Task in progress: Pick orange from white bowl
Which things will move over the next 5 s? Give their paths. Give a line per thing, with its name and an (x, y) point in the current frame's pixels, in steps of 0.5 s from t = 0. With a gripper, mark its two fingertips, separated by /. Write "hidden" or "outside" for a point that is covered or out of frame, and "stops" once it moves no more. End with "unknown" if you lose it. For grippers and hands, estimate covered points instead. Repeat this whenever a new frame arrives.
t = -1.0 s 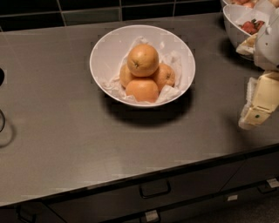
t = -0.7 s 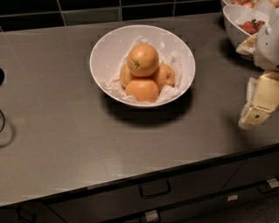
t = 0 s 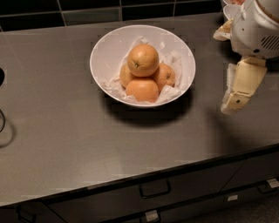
robot gripper: (215, 37)/(225, 111) (205, 29)/(218, 101) (186, 22)/(204, 87) (169, 24)/(191, 84) (160, 23)/(184, 81) (150, 31)/(172, 78) (141, 35)/(163, 77) (136, 36)/(159, 77) (132, 37)/(156, 77) (129, 39)/(155, 78) (128, 42)/(153, 79)

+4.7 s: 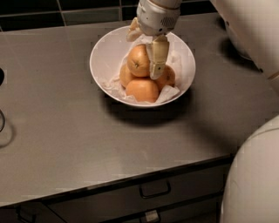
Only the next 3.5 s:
robot gripper: (129, 40)/(154, 78) (127, 43)/(152, 79) (127, 45)/(151, 80) (126, 47)/(150, 81) (126, 49)/(150, 81) (126, 50)/(148, 80) (127, 52)/(147, 78) (128, 53)/(146, 78)

